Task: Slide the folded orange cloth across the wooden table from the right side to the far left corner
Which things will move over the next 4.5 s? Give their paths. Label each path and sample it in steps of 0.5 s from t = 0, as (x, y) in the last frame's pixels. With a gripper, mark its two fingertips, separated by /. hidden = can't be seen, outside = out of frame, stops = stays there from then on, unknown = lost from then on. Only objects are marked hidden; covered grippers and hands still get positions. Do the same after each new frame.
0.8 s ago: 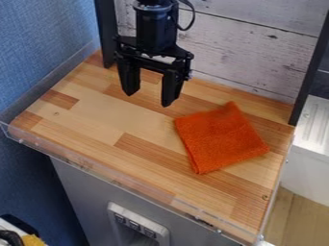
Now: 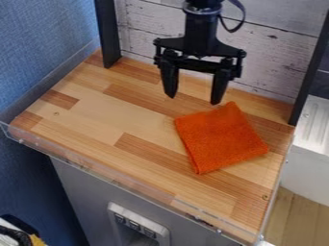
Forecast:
folded orange cloth: (220, 137) (220, 137) (220, 137) (220, 137) (220, 137) (218, 136) (197, 128) (152, 106) (117, 92) (99, 87)
black robot gripper: (171, 98)/(214, 104) (200, 103)/(245, 107) (226, 117)/(255, 119) (243, 132)/(253, 133) (242, 140)/(249, 141) (237, 146)/(243, 146) (212, 140)/(218, 141) (162, 117)/(167, 117) (123, 103)/(128, 104) (103, 98)/(108, 99)

